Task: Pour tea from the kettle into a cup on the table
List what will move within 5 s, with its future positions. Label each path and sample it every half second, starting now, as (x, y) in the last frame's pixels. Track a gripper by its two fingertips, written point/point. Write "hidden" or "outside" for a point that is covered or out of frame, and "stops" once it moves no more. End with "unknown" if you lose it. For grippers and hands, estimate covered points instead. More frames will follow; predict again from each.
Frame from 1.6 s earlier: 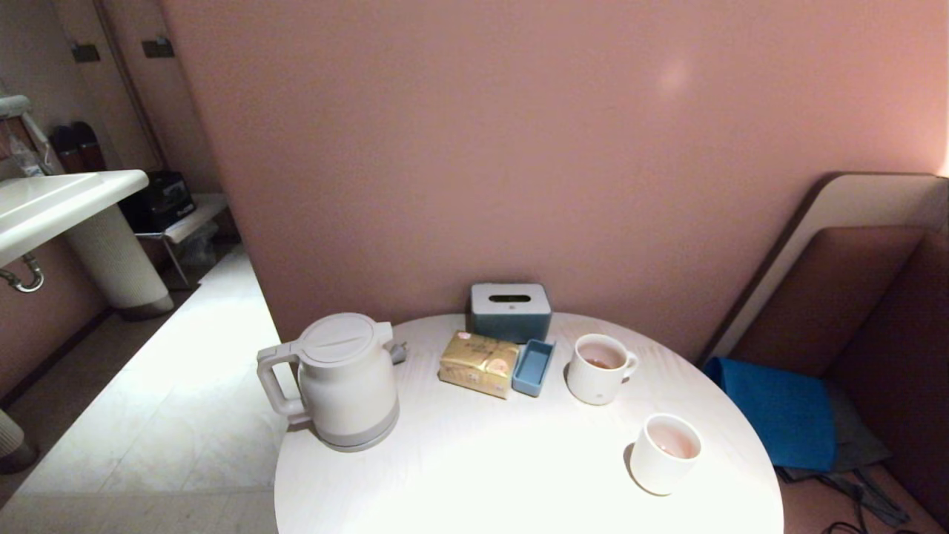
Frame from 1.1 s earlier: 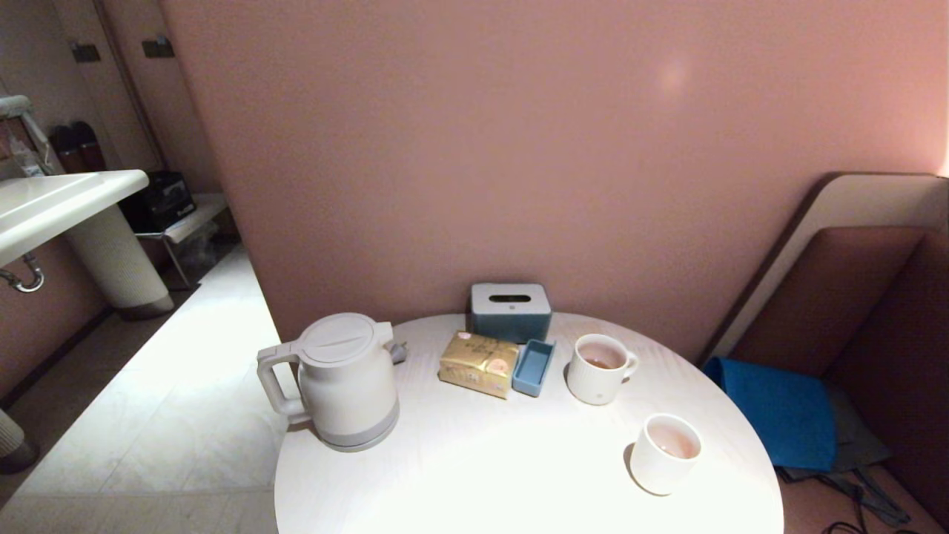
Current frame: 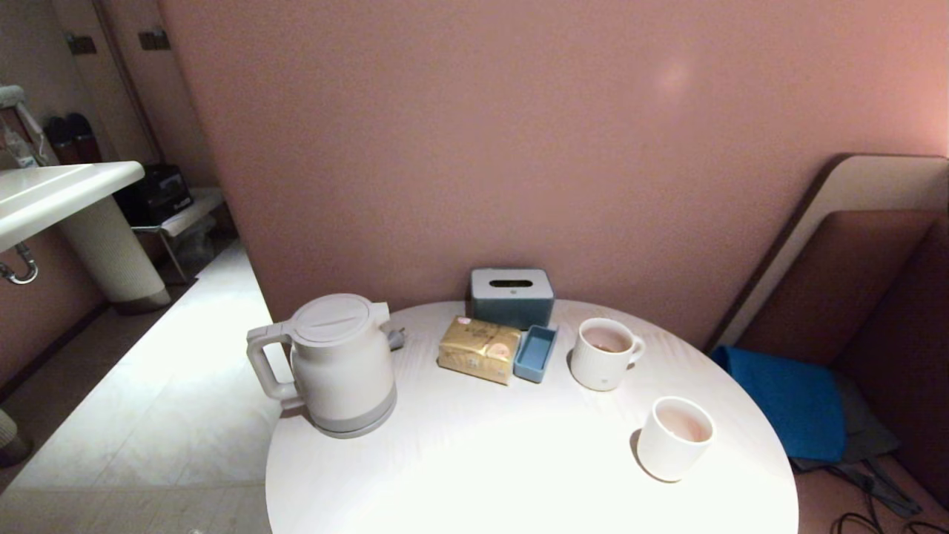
white handleless cup: (675, 438) (685, 421) (695, 403) stops
black robot gripper: outside outside outside outside (773, 497)/(854, 469) (724, 521)/(786, 489) (705, 480)/(766, 457) (683, 448)/(741, 428) (661, 423)/(716, 404) (652, 412)/(706, 396) (650, 404)/(701, 390)

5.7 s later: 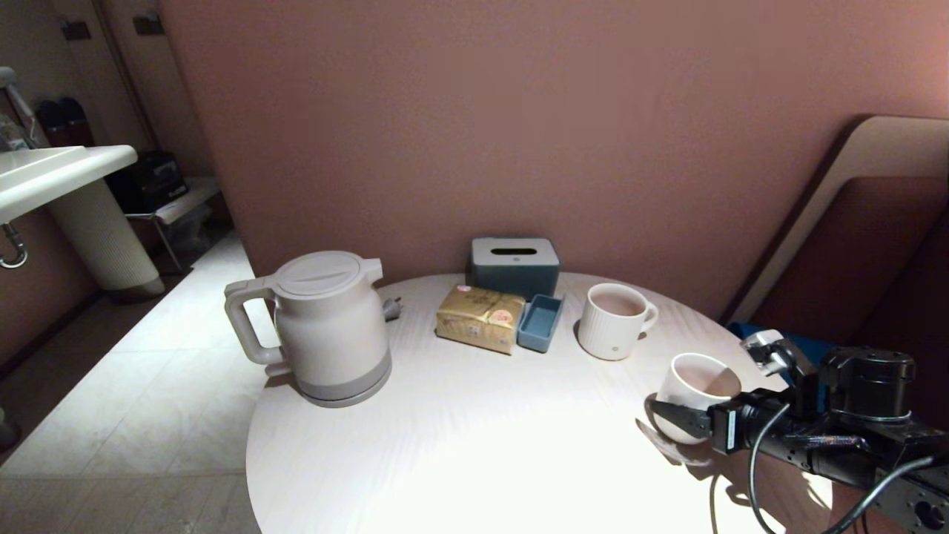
white handleless cup: (695, 399) (696, 397) (698, 395) (701, 390) (716, 369) (727, 329) (717, 289) (692, 281) (680, 274) (672, 263) (663, 254)
black robot gripper: (649, 403)/(700, 390) (651, 400)/(699, 388) (653, 396)/(699, 386) (656, 390)/(702, 381) (668, 370)/(717, 362) (677, 331)/(726, 324) (672, 296)/(718, 287) (656, 292)/(698, 280) (649, 288)/(687, 271) (644, 278)/(679, 257) (637, 270)/(669, 243)

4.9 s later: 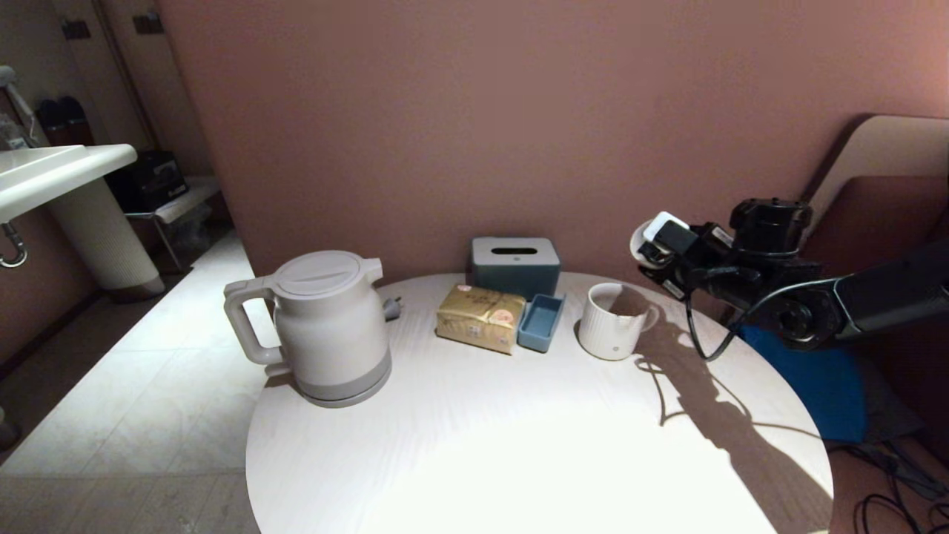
white handleless cup: (664, 254) (655, 255) (654, 257) (653, 254) (652, 246) (649, 240) (642, 236) (650, 245) (658, 255) (672, 293) (699, 353)
black robot gripper: (638, 268)/(670, 243) (636, 276)/(661, 240) (641, 277)/(660, 236) (642, 276)/(659, 228) (644, 268)/(655, 218) (643, 261)/(649, 210) (639, 258)/(638, 209) (640, 267)/(651, 226) (640, 277)/(665, 243) (642, 308)/(681, 288) (652, 357)/(701, 348)

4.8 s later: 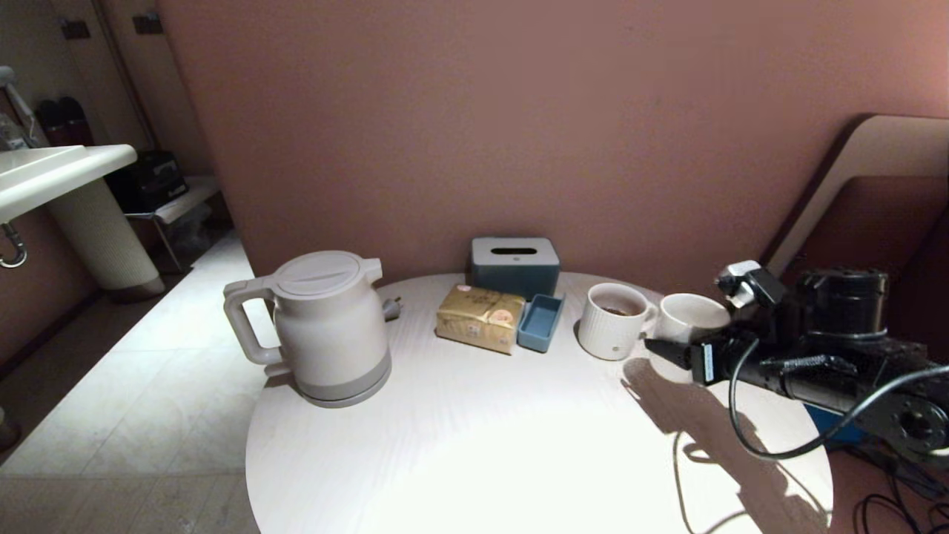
white handleless cup: (690, 337) (713, 377) (713, 396) (711, 408) (710, 408) (705, 406) stops
black robot gripper: (644, 343)/(692, 334) (664, 377)/(713, 370) (666, 396)/(714, 388) (665, 408)/(714, 399) (664, 409)/(714, 400) (658, 420)/(716, 406) (658, 429)/(721, 414) (675, 427)/(739, 413) (700, 426)/(765, 409) outside outside

